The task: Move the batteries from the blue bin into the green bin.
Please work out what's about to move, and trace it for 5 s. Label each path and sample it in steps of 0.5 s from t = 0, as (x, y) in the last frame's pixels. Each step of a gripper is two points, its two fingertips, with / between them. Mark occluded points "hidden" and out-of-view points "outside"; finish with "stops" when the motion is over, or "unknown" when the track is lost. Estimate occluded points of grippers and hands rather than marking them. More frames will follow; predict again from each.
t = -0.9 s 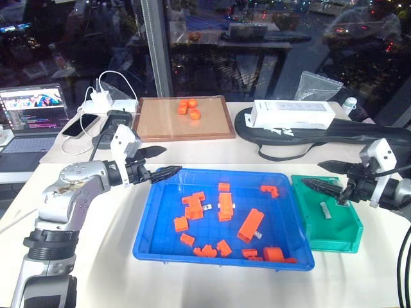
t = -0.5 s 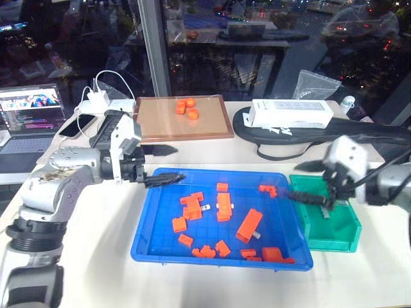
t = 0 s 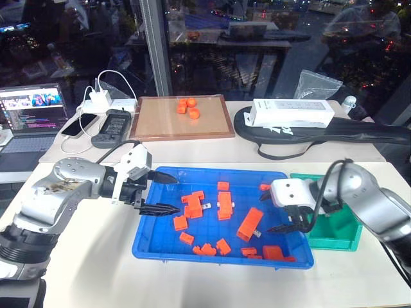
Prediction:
grey battery: (252, 231) (252, 231) (241, 229) (234, 235) (225, 240) (226, 239) (226, 239) (247, 229) (325, 189) (310, 210) hidden
long orange block: (250, 225) (250, 225) (253, 215) (249, 187) stops
left gripper: (179, 182)/(180, 210) (177, 196)/(179, 228) (176, 196)/(179, 227) (180, 195)/(183, 227) (179, 196)/(182, 227) (177, 197)/(180, 228) (176, 198)/(178, 229) (182, 194)/(182, 225) (205, 175)/(203, 207) (196, 177)/(196, 207) (178, 185)/(181, 214)
right gripper: (259, 200)/(267, 230) (242, 209)/(260, 235) (259, 205)/(268, 214) (254, 183)/(259, 193) (242, 204)/(254, 235) (234, 213)/(245, 240) (225, 222)/(237, 246) (241, 218)/(251, 239) (324, 178)/(322, 200) (320, 158)/(314, 184) (219, 186)/(220, 212)

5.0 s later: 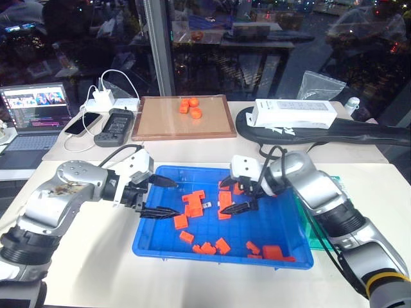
grey battery: (225, 205) (225, 205) (224, 205) (224, 207) (240, 195) (305, 190) (312, 207) (314, 215) hidden hidden (314, 215)
grey battery: (202, 207) (202, 207) (202, 207) (202, 207) (202, 207) (202, 207) (202, 207) (202, 207) (202, 208) (209, 210) (261, 206)
long orange block: (225, 203) (225, 203) (231, 205) (253, 215) (265, 221) (265, 221) (265, 221) (265, 221) (265, 221) (267, 222) (272, 226)
small orange block: (224, 216) (224, 216) (223, 215) (214, 225) (209, 232) (209, 232) (209, 232) (209, 232) (210, 232) stops
left gripper: (178, 185)/(181, 214) (175, 185)/(178, 214) (174, 186)/(178, 215) (174, 186)/(179, 215) (177, 184)/(181, 213) (190, 167)/(194, 196) (185, 164)/(189, 192) (170, 174)/(174, 202) (163, 183)/(167, 211) (165, 184)/(169, 212) (184, 179)/(185, 208)
right gripper: (219, 186)/(220, 212) (209, 193)/(212, 220) (216, 197)/(218, 220) (223, 202)/(224, 215) (239, 191)/(239, 199) (306, 186)/(304, 193) (316, 164)/(310, 187) (238, 168)/(238, 195) (206, 199)/(208, 221) (213, 206)/(213, 213) (268, 203)/(266, 209)

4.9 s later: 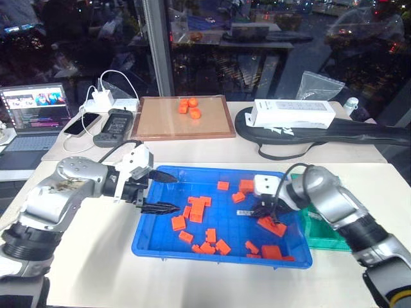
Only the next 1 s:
grey battery: (245, 213) (324, 179) (316, 201)
left gripper: (179, 180)/(180, 209) (204, 176)/(205, 203) (193, 156)/(199, 182)
right gripper: (252, 209)/(250, 215) (332, 179)/(329, 185) (335, 175)/(326, 193)

